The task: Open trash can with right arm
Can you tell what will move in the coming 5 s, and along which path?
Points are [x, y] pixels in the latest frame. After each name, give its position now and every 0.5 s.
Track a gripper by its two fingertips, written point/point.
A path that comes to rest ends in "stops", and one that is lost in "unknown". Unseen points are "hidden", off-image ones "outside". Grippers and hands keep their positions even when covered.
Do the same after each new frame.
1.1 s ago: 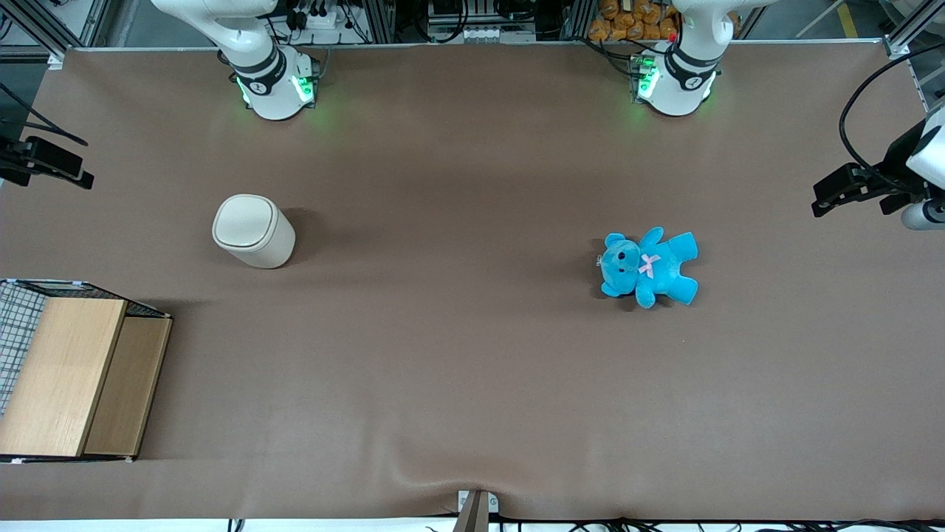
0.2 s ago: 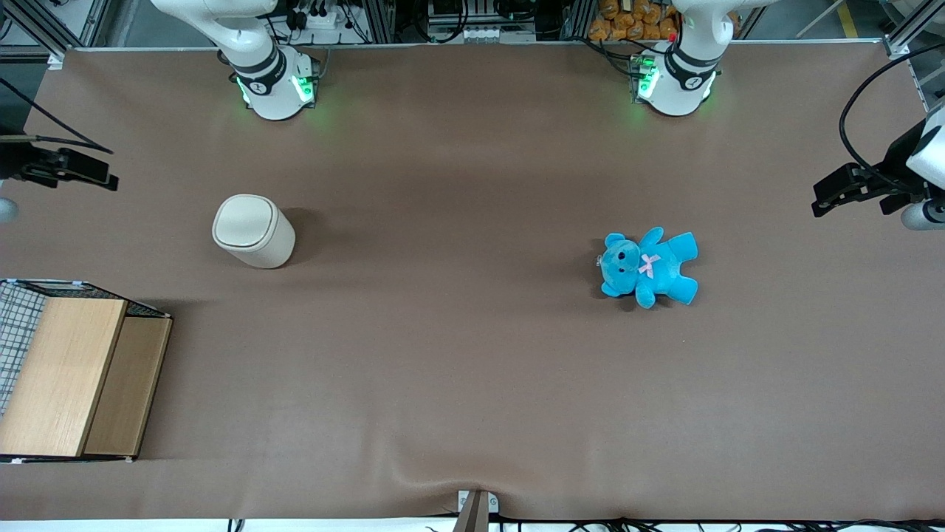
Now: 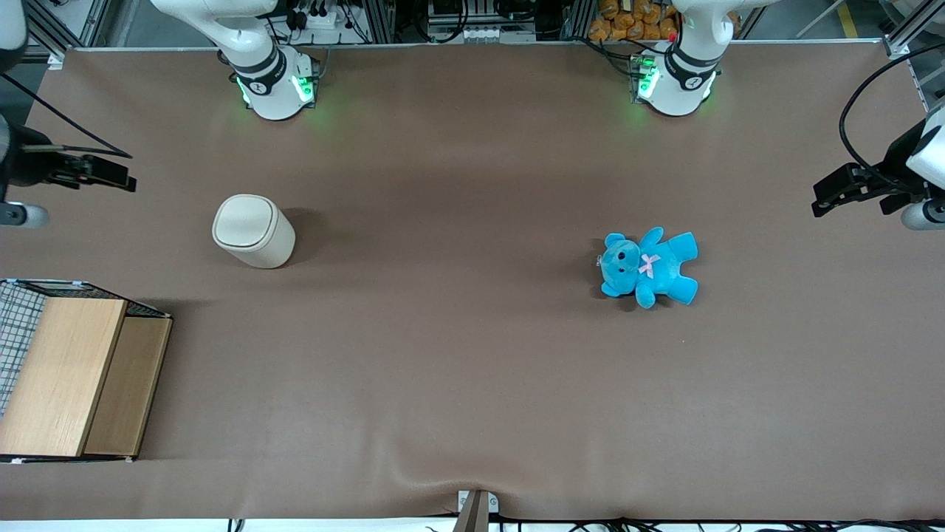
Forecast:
left gripper: [136, 180]/[134, 191] [169, 183]/[168, 191] [193, 185]/[191, 193] [208, 198]/[207, 205] [218, 211]/[217, 218] [222, 214]/[221, 221] [225, 211]/[223, 218] [226, 210]/[224, 217] [226, 210]/[224, 217] [217, 201]/[215, 208] [210, 196]/[209, 204]

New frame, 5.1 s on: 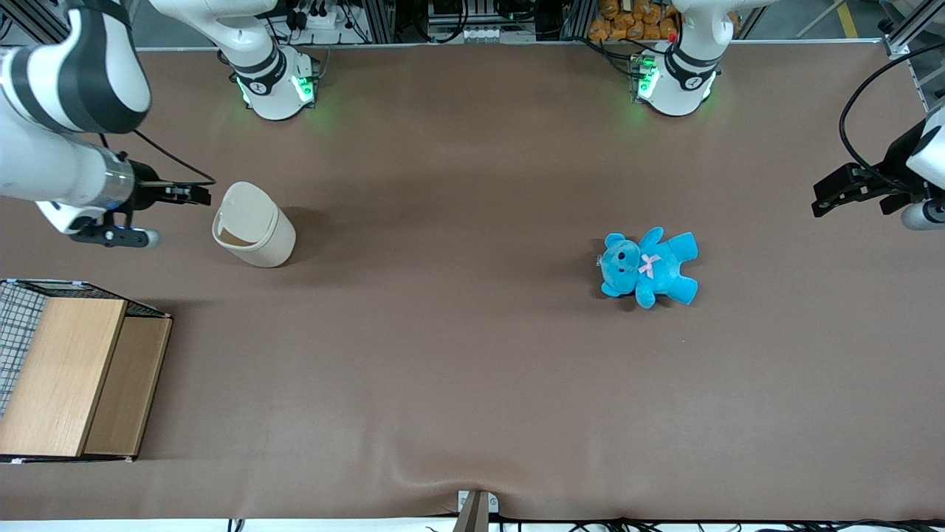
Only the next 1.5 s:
left gripper: [210, 195]/[208, 204] [162, 186]/[161, 197] [111, 180]/[109, 190] [84, 167]/[81, 177]

